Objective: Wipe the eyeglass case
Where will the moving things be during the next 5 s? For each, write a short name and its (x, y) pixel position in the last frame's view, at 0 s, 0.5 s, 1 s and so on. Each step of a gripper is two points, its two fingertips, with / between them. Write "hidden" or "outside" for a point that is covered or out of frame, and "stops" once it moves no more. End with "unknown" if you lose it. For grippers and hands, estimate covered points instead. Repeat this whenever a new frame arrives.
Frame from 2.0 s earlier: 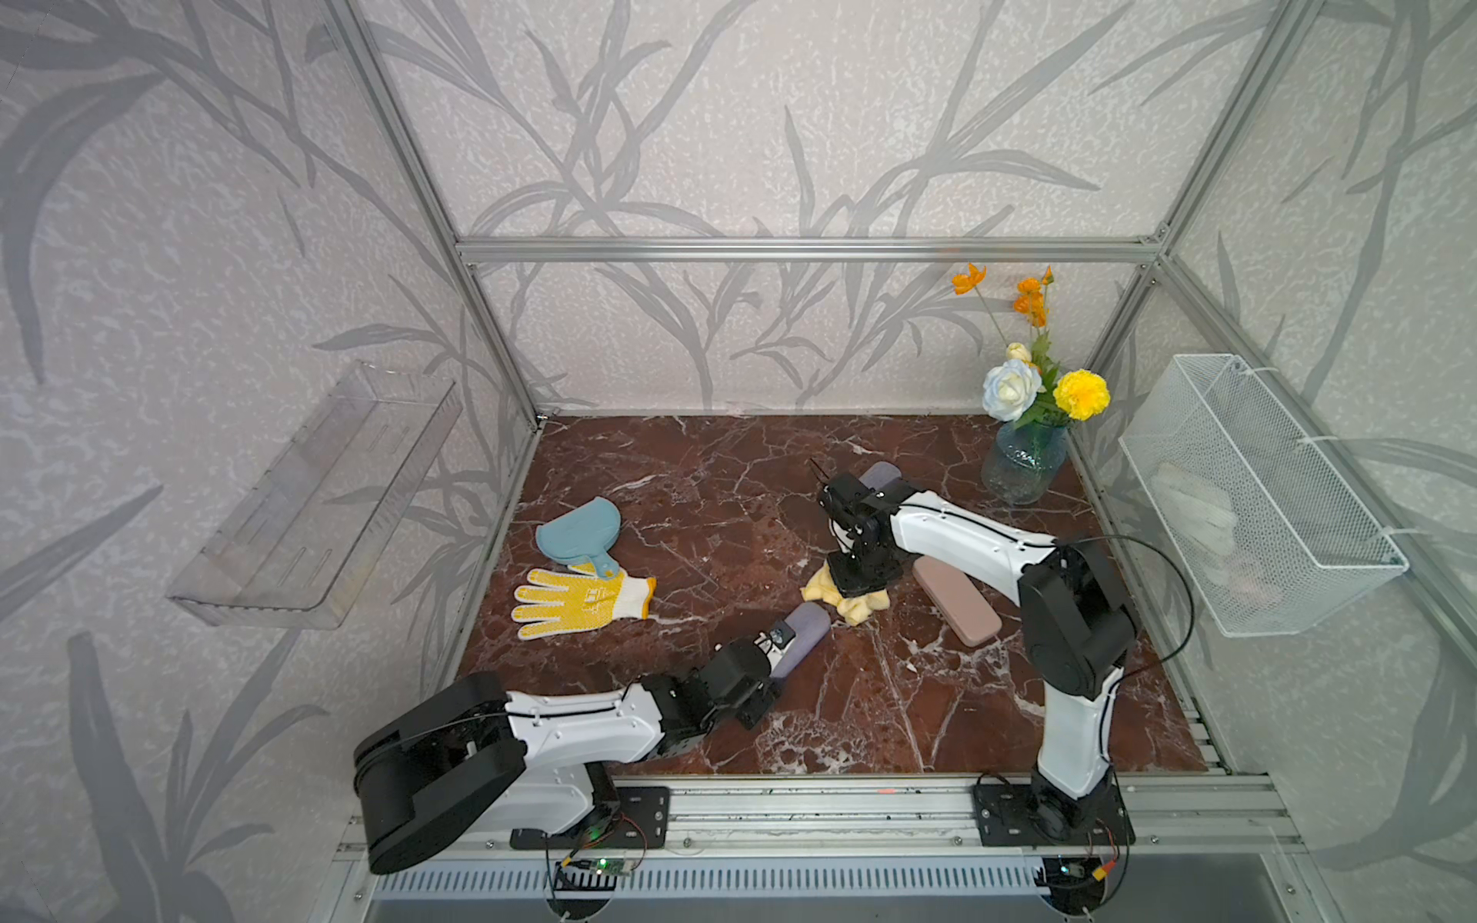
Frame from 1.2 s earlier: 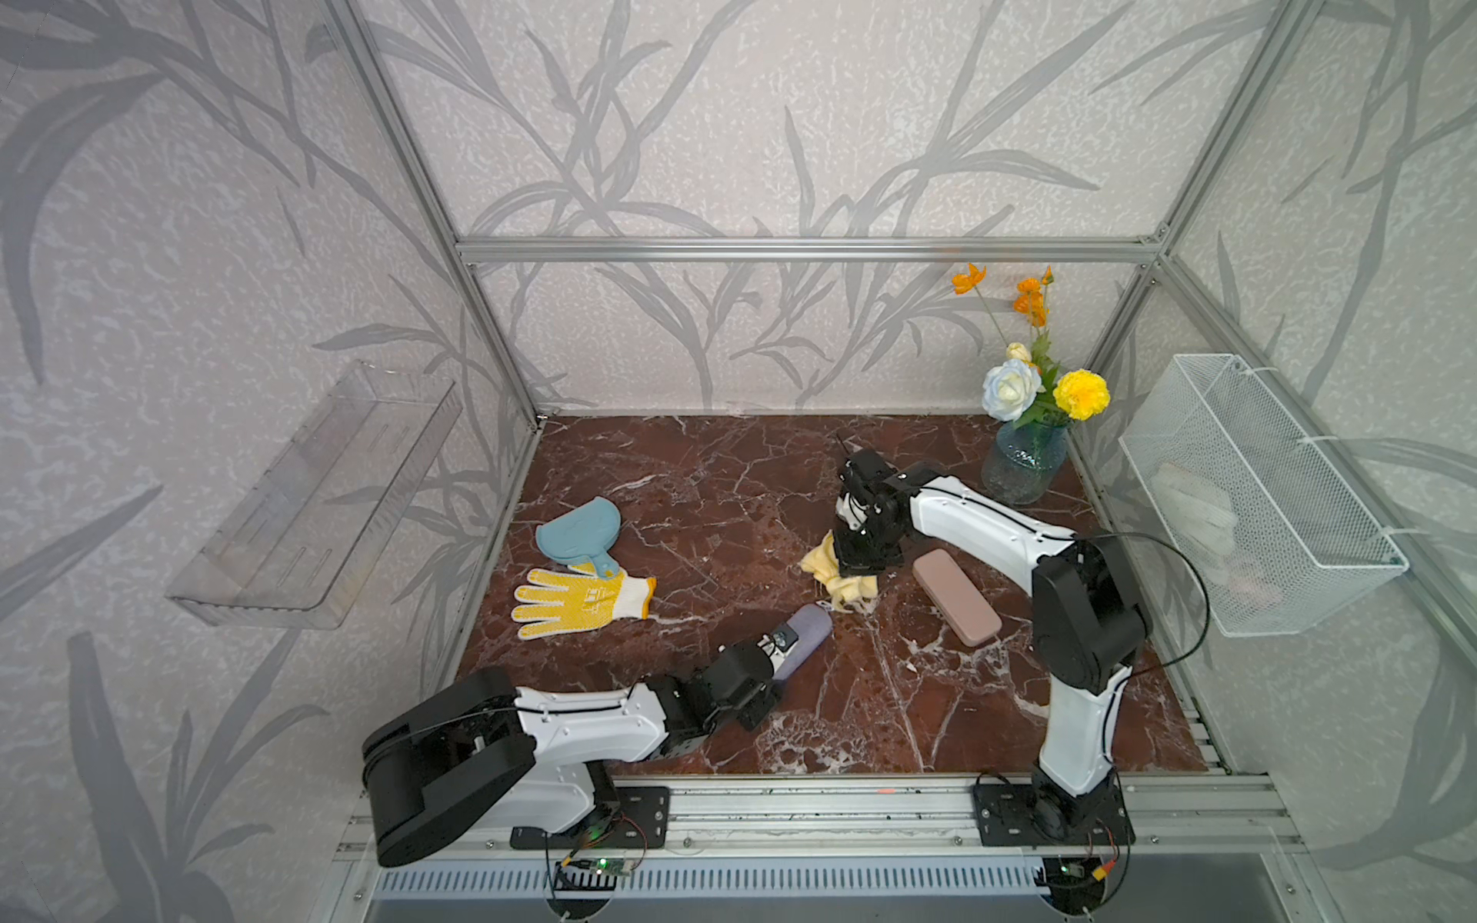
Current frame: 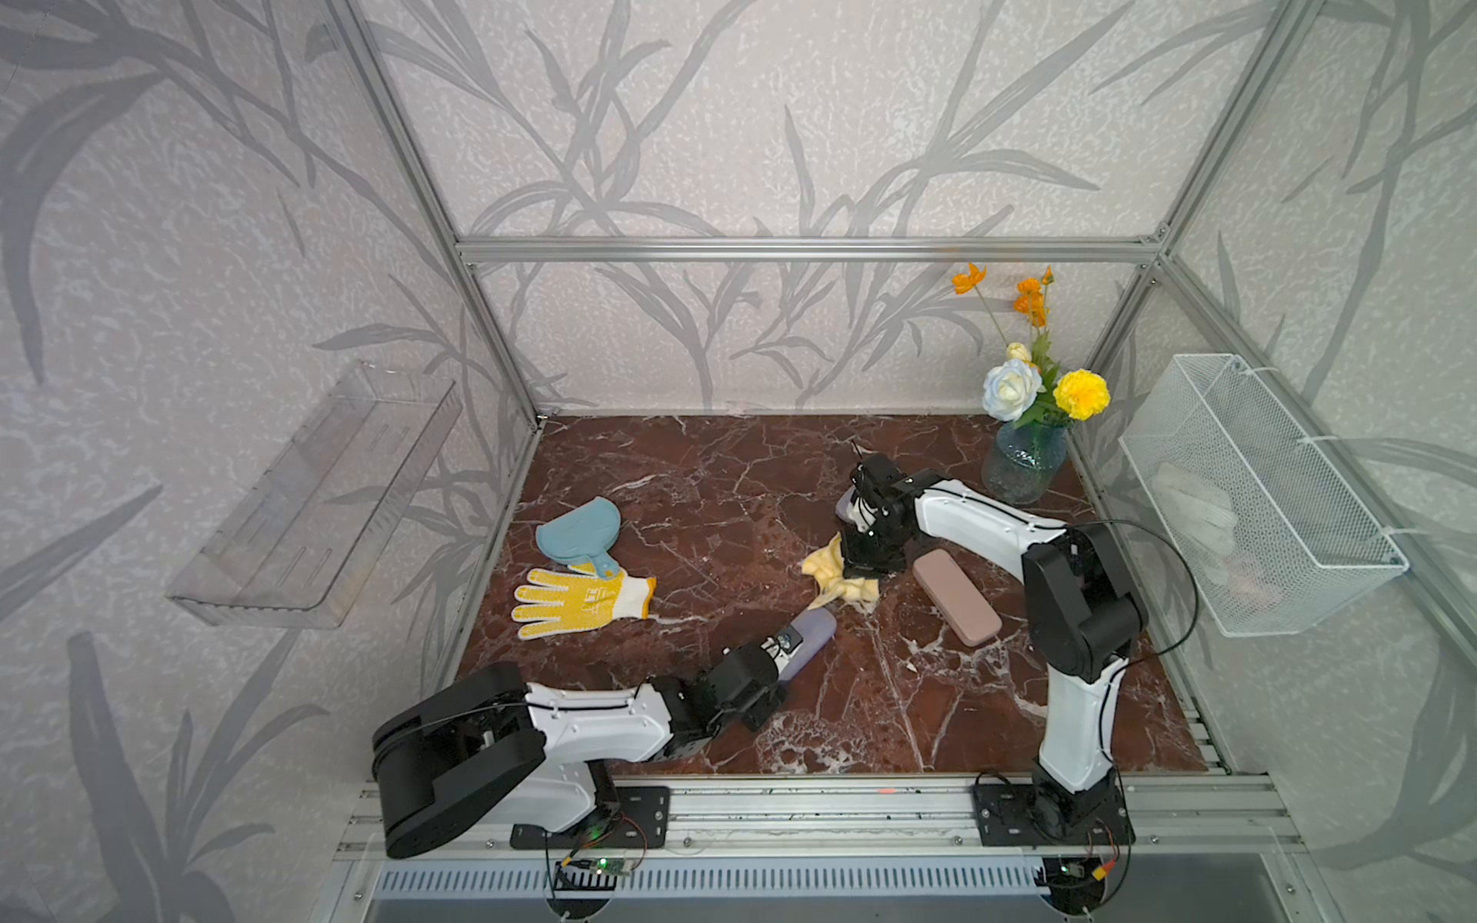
yellow cloth: (840, 575) (796, 603) (813, 602) (846, 592) (844, 590) (820, 593) (805, 595) (826, 592) (852, 629) (872, 623) (845, 644)
robot's right gripper: (842, 578)/(845, 578) (785, 625)/(788, 625) (848, 585)/(851, 585) (816, 626)/(819, 627) (784, 590)/(788, 589) (797, 623)/(800, 622) (783, 619)/(787, 617) (836, 594)/(840, 594) (857, 626)/(860, 625) (870, 629)/(874, 629) (837, 629)/(841, 629)

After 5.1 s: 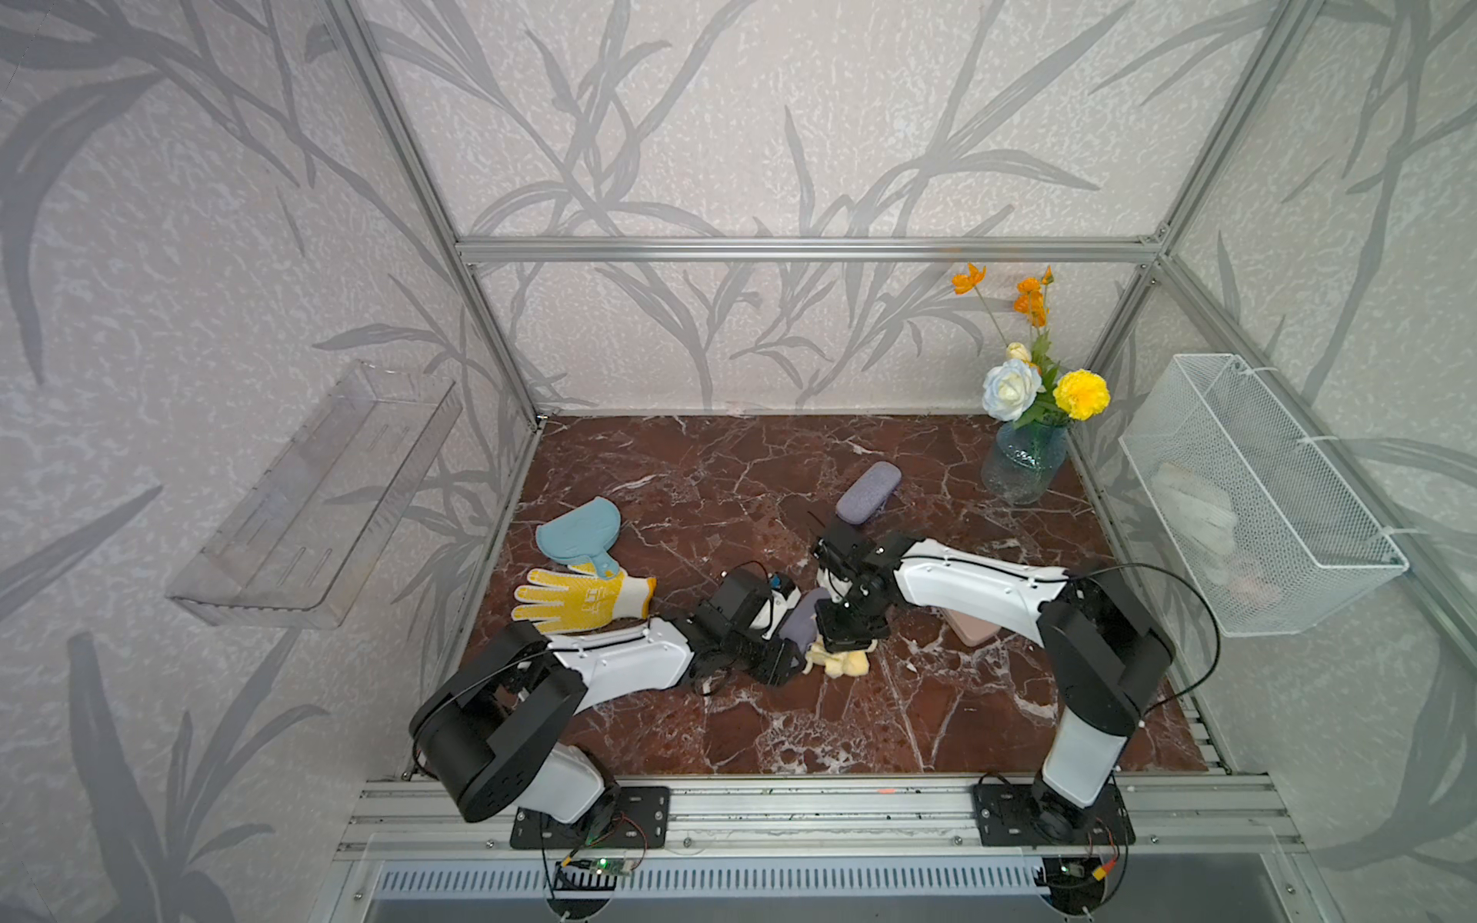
purple eyeglass case: (792, 632) (789, 630) (810, 621) (803, 593) (818, 578) (823, 605) (817, 615) stops
yellow cloth: (840, 648) (833, 632) (863, 577) (824, 635) (831, 585) (857, 541) (873, 604) (842, 623) (842, 616) (836, 586) (838, 588)
robot's left gripper: (781, 653)/(804, 666) (779, 649)/(803, 661) (786, 641)/(809, 656) (785, 618)/(807, 635) (801, 598)/(821, 616) (808, 646)/(827, 658) (806, 648)/(824, 645) (800, 645)/(816, 638) stops
robot's right gripper: (826, 650)/(829, 650) (824, 629)/(828, 629) (859, 581)/(863, 581) (813, 624)/(816, 626) (828, 573)/(829, 576) (866, 546)/(868, 548) (876, 604)/(879, 605) (823, 627)/(826, 628) (841, 603)/(843, 605) (821, 598)/(824, 598) (815, 633)/(818, 634)

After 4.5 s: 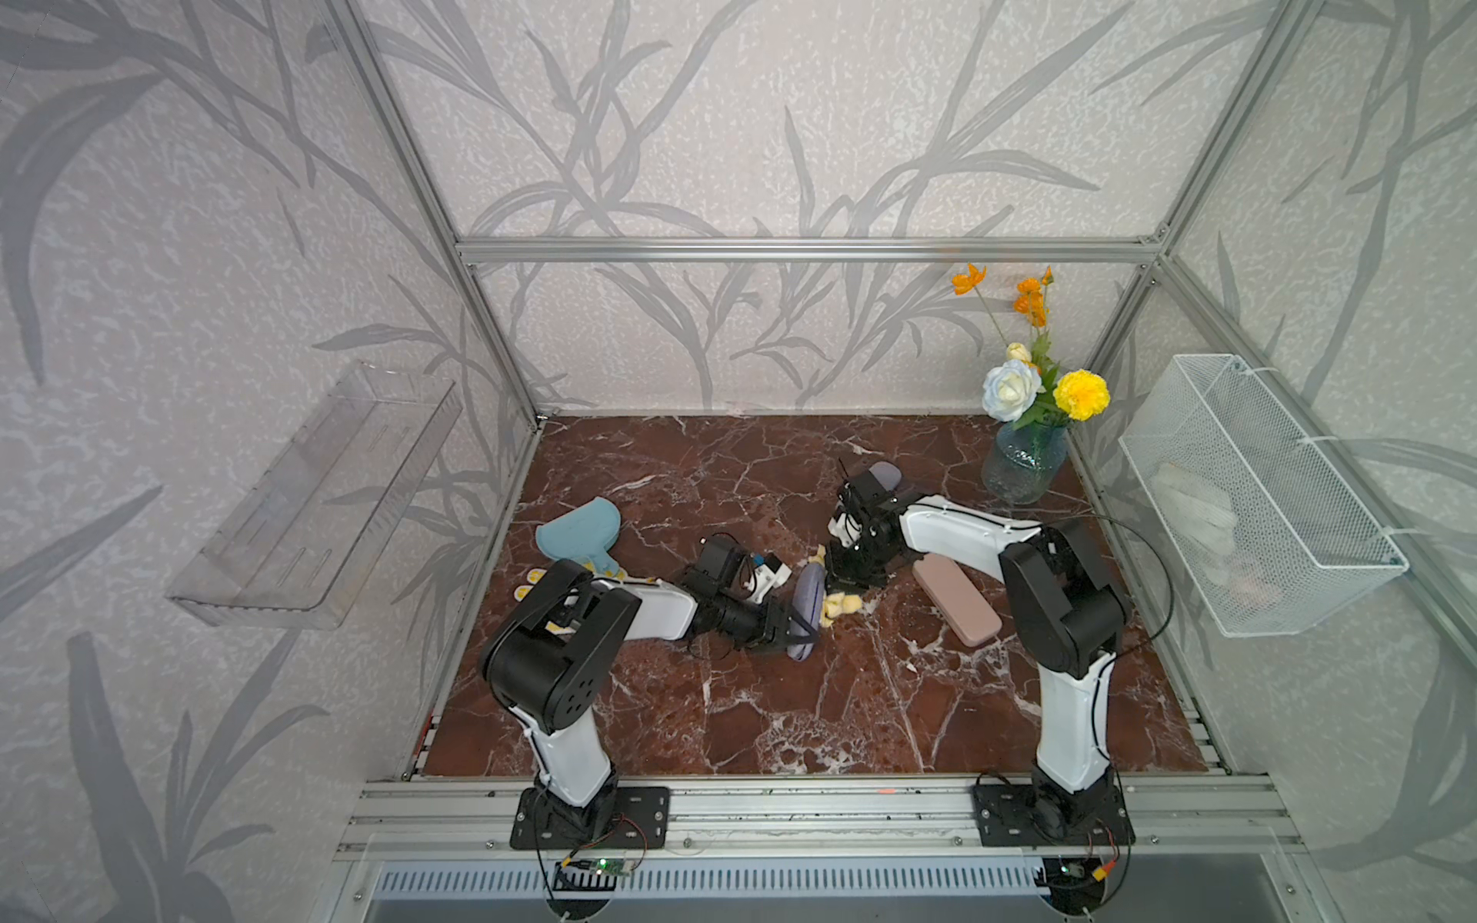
purple eyeglass case: (805, 611) (807, 614) (809, 617) (811, 615) (815, 611) (812, 614) (791, 620) (769, 627) (722, 632) (705, 628) (697, 623)
yellow cloth: (835, 586) (838, 588) (841, 590) (845, 619) (848, 631) (853, 634) (849, 610) (846, 586) (834, 586) (837, 581) (858, 570)
robot's left gripper: (799, 645)/(815, 639) (798, 644)/(815, 638) (804, 652)/(821, 647) (802, 652)/(820, 647) (805, 652)/(823, 648) (808, 647)/(825, 645) (812, 662)/(831, 661) (790, 662)/(814, 663) (706, 662)/(737, 663) (682, 656)/(716, 658) (666, 631)/(724, 635)
robot's right gripper: (822, 593)/(825, 593) (811, 645)/(813, 647) (850, 583)/(853, 583) (823, 650)/(826, 651) (858, 576)/(861, 578) (821, 647)/(824, 649) (839, 581)/(841, 583) (861, 543)/(864, 545) (830, 593)/(833, 594) (823, 600)/(826, 601) (854, 571)/(857, 571)

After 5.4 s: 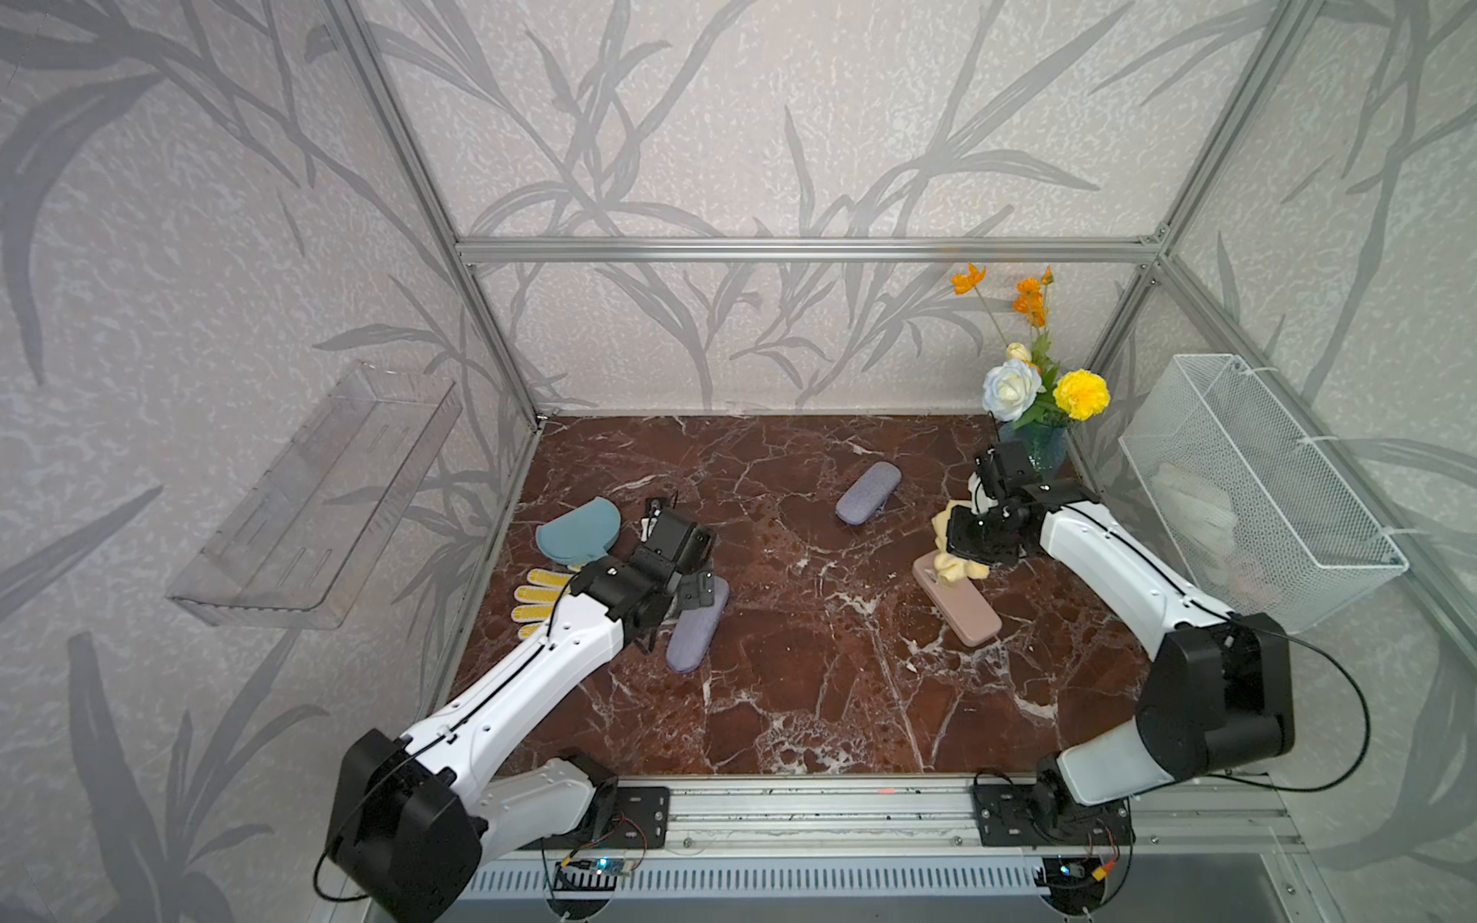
pink eyeglass case: (955, 598) (955, 598) (908, 639) (873, 665) (846, 657) (815, 636) (817, 628) (819, 628) (820, 628) stops
yellow cloth: (958, 542) (976, 577) (962, 614) (942, 658) (901, 684) (878, 657) (918, 628) (905, 625) (901, 625) (896, 624) (878, 628)
robot's left gripper: (637, 579)/(699, 576) (700, 564)/(751, 564) (756, 593)/(801, 597) (805, 656)/(849, 659) (820, 632)/(861, 633) (818, 596)/(860, 600) (777, 615)/(829, 636) (784, 631)/(831, 660) (782, 642)/(813, 669) (793, 638)/(819, 669) (794, 644)/(817, 678)
robot's right gripper: (951, 547)/(955, 548) (969, 575)/(973, 577) (911, 623)/(914, 625) (949, 660)/(953, 662) (885, 693)/(889, 694) (845, 657)/(849, 659) (911, 628)/(914, 630) (900, 623)/(903, 625) (895, 625)/(898, 627) (917, 611)/(921, 611) (840, 643)/(843, 643)

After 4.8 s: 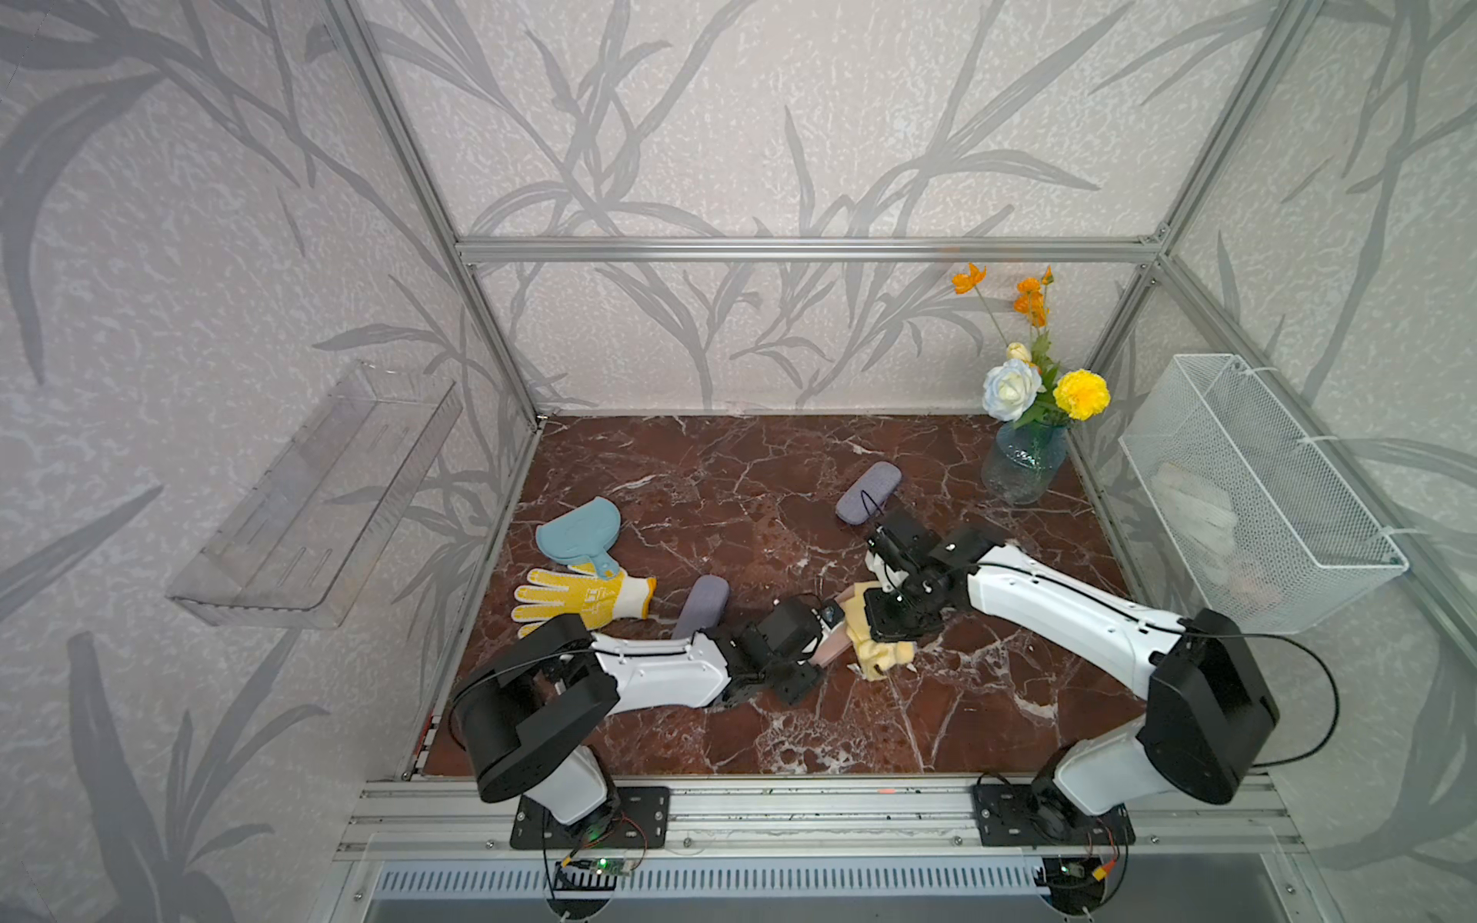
yellow cloth: (877, 632) (879, 621) (853, 653) (854, 629) (876, 600) (860, 609) (822, 614) (846, 596) (856, 597) (899, 613) (877, 625)
robot's right gripper: (873, 635)/(877, 635) (876, 623)/(880, 624) (848, 647)/(851, 647) (898, 599)/(901, 598) (863, 645)/(866, 645) (844, 604)/(848, 604) (891, 595)/(895, 594) (823, 626)/(826, 626) (870, 587)/(874, 586) (890, 622)/(894, 621) (848, 625)/(851, 625)

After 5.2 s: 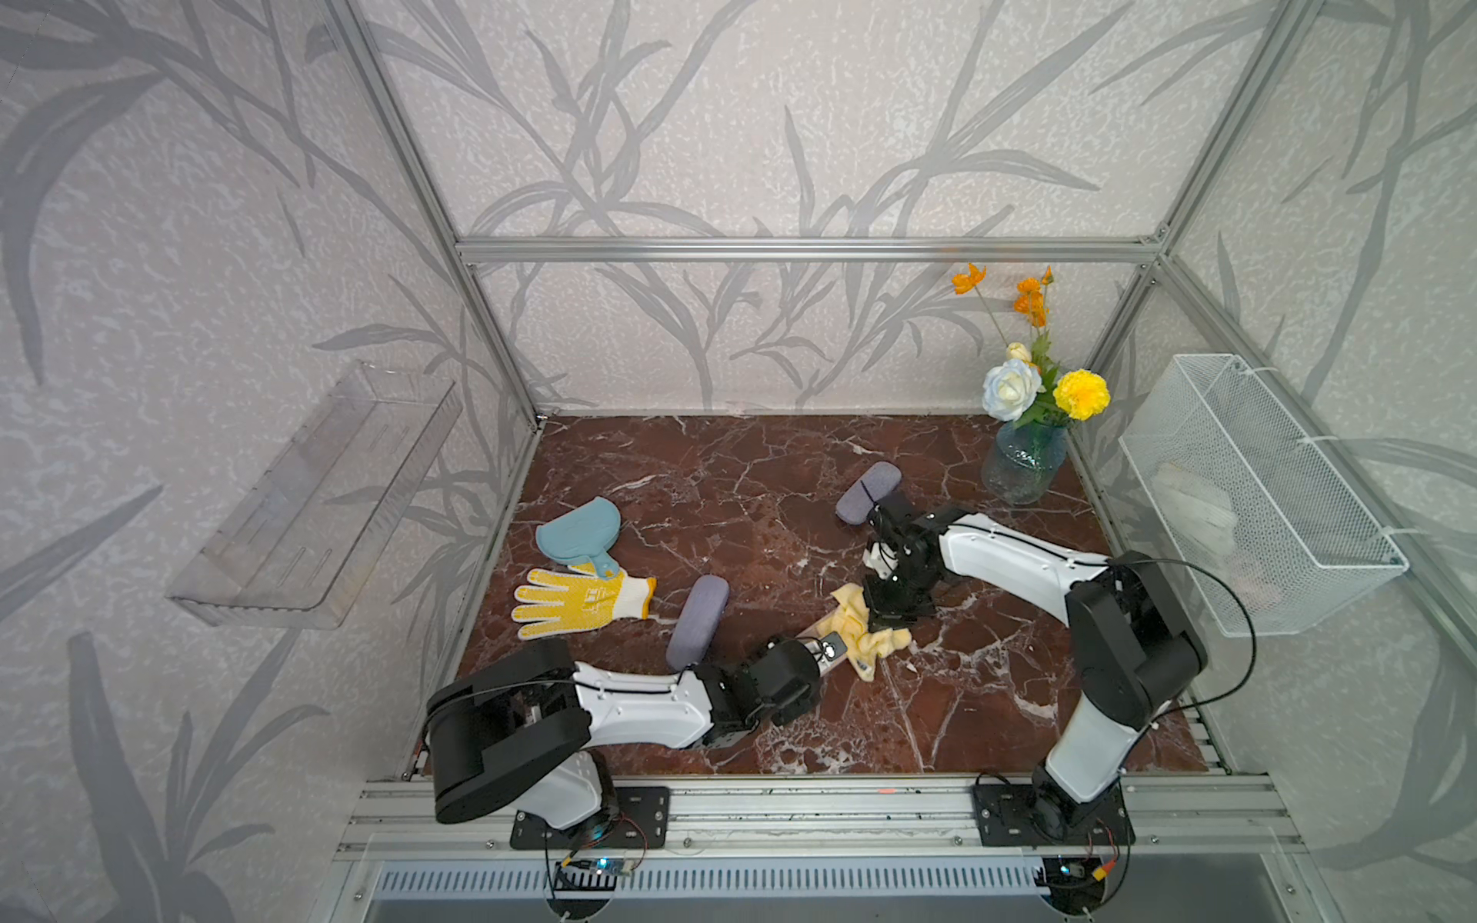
yellow cloth: (859, 630) (854, 561) (840, 607) (867, 575) (834, 599) (895, 579) (907, 581) (914, 585) (902, 600) (914, 648) (900, 568)
robot's left gripper: (792, 646)/(814, 683) (812, 641)/(826, 678) stops
robot's right gripper: (871, 628)/(874, 629) (859, 565)/(863, 564) (852, 611)/(856, 610) (839, 575)/(843, 573) (856, 604)/(859, 604) (853, 586)/(856, 584) (874, 597)/(878, 597) (902, 590)/(905, 588) (899, 617)/(902, 616) (915, 653)/(919, 653) (897, 568)/(901, 568)

